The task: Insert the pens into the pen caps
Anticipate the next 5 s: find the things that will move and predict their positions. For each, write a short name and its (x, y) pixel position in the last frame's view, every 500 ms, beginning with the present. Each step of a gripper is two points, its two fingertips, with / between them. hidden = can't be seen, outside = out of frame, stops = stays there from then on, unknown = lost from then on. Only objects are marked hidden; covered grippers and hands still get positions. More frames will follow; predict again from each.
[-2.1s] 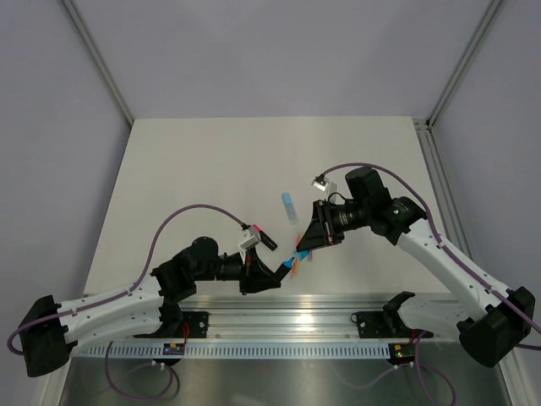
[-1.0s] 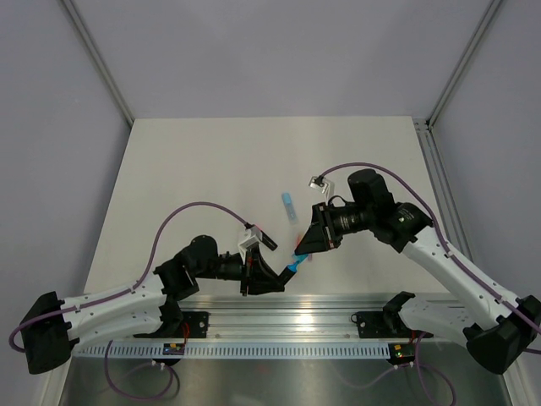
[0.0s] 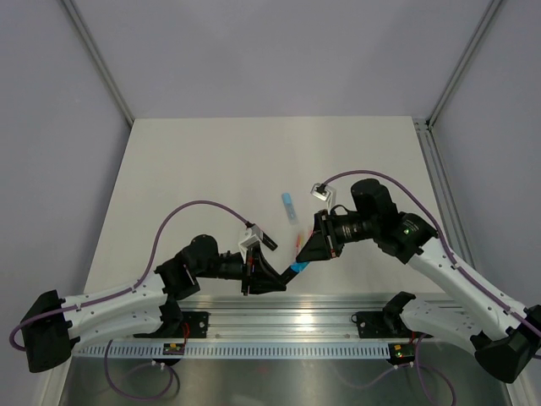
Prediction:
black highlighter pen with blue tip: (288, 275) (289, 275) (288, 278) (288, 273) (290, 259) (290, 245) (289, 238) (285, 231) (284, 231) (284, 230) (285, 235)
blue pen cap: (300, 265) (300, 266) (298, 268) (297, 264) (297, 248) (296, 232) (296, 226) (295, 221) (295, 220) (295, 220) (296, 225)
robot's left gripper: (286, 283)/(286, 286) (287, 283)/(287, 286) (287, 289)/(287, 292) (286, 286)/(285, 288) (291, 266)/(291, 268) (293, 249)/(293, 250) (292, 241)/(292, 242) (288, 230)/(288, 231) (288, 228)/(287, 229) (288, 227)/(287, 228) (291, 237)/(291, 239)
robot's right gripper: (298, 258)/(299, 257) (297, 260)/(299, 258) (294, 264)/(295, 262) (292, 264)/(294, 261) (292, 242)/(295, 240) (292, 225)/(295, 224) (292, 222)/(294, 221) (290, 221)/(293, 220) (286, 223)/(288, 223) (284, 224)/(287, 223) (287, 232)/(290, 231)

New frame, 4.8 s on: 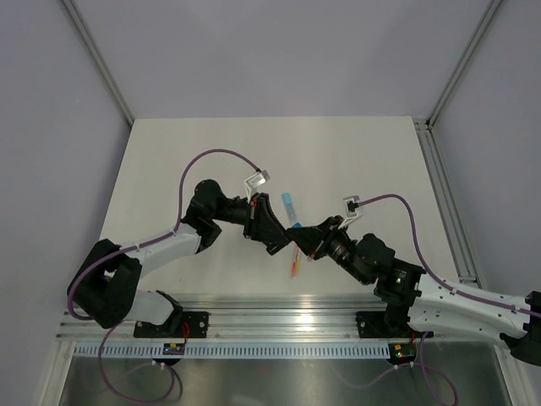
black highlighter pen with blue tip: (285, 238) (285, 231) (284, 228) (284, 230) (284, 229) (283, 228) (285, 228) (286, 227) (285, 227) (285, 231) (289, 236)
blue pen cap: (296, 228) (297, 217) (293, 211) (291, 210) (289, 209) (289, 208) (289, 209) (289, 209) (288, 208) (296, 215) (309, 226)
robot's left gripper: (290, 236)/(290, 238) (294, 234)/(293, 236) (290, 218)/(290, 221) (291, 221)/(291, 223) (290, 219)/(290, 221) (290, 218)/(290, 220) (291, 220)/(291, 222) (289, 228)/(289, 233) stops
robot's right gripper: (287, 232)/(289, 232) (288, 236)/(295, 234) (285, 259)/(298, 251) (286, 242)/(296, 233) (275, 241)/(281, 233) (277, 243)/(279, 239) (279, 242)/(280, 240) (282, 241)/(283, 239) (279, 240)/(280, 238) (280, 245)/(281, 243) (284, 249)/(286, 245)

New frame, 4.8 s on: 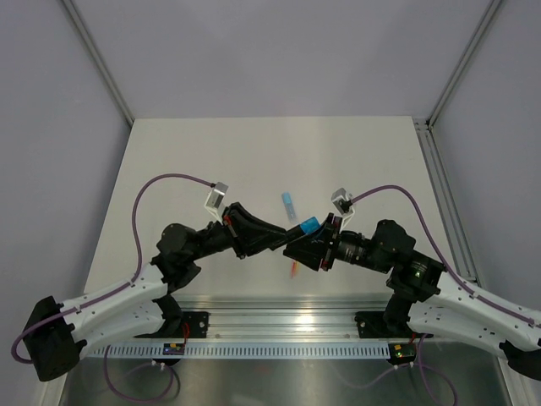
black highlighter pen with blue tip: (289, 236) (290, 237) (289, 238) (287, 238) (280, 242) (277, 247) (277, 250) (278, 248) (278, 247) stops
blue pen cap: (309, 226) (308, 225) (307, 225) (302, 223) (290, 226) (286, 233) (286, 236) (284, 232) (283, 229) stops
robot's left gripper: (286, 231)/(286, 234) (286, 234)/(286, 236) (286, 235)/(285, 237) (286, 238)/(285, 241) (283, 254)/(282, 261) (283, 260)/(283, 263) (284, 258)/(283, 266) (284, 264)/(284, 265) (283, 255)/(283, 256) stops
robot's right gripper: (284, 250)/(287, 245) (288, 245)/(293, 237) (290, 235)/(294, 229) (288, 235)/(291, 231) (276, 239)/(278, 235) (271, 250)/(273, 246) (275, 252)/(277, 248) (275, 251)/(278, 247) (280, 253)/(290, 237) (278, 227)/(289, 213) (273, 219)/(278, 212)

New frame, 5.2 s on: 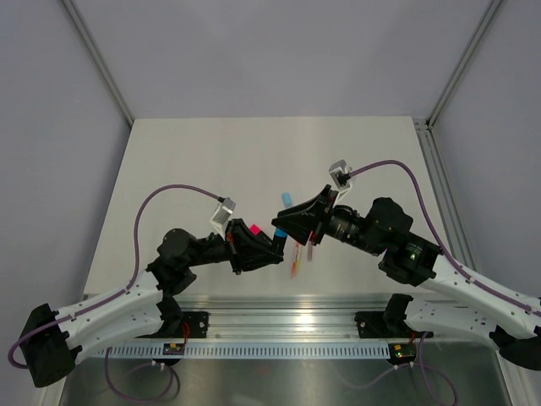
blue pen cap: (281, 228) (281, 228) (280, 228) (279, 226) (278, 224) (279, 229) (283, 231) (287, 234) (289, 237) (287, 238) (285, 240)
robot's left gripper: (283, 254)/(283, 255) (283, 254)/(283, 256) (282, 254)/(282, 255) (282, 253)/(282, 255) (281, 254)/(281, 256) (280, 255)/(280, 257) (282, 256)/(281, 257) (286, 255)/(286, 257) (283, 258)/(283, 260) (279, 261)/(278, 262) (275, 262)/(274, 263)
robot's right gripper: (273, 219)/(278, 212) (272, 221)/(278, 214) (273, 220)/(275, 218) (272, 216)/(274, 214) (270, 218)/(272, 215) (270, 222)/(272, 219) (273, 226)/(274, 222) (278, 227)/(279, 224) (282, 232)/(283, 230) (277, 235)/(279, 233) (274, 239)/(276, 237)

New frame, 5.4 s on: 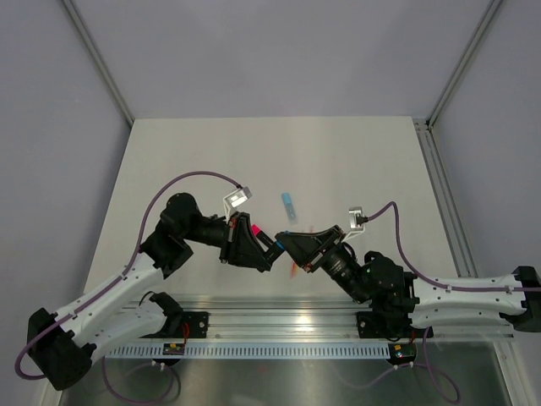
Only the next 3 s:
black highlighter pen with blue tip: (272, 255) (274, 245) (262, 230) (255, 216) (265, 199) (270, 201) (274, 202)
blue pen cap: (283, 241) (278, 229) (260, 214) (252, 204) (262, 187) (265, 189) (267, 191)
robot's left gripper: (273, 261)/(272, 262) (281, 258)/(281, 259) (268, 240)/(268, 240) (261, 225)/(262, 225) (270, 207)/(272, 205) (265, 211)/(273, 205) (255, 202)/(270, 192)
robot's right gripper: (274, 240)/(276, 239) (271, 227)/(274, 226) (256, 223)/(274, 219) (285, 227)/(305, 223) (307, 233)/(326, 230) (318, 236)/(338, 233) (337, 231)/(361, 229)

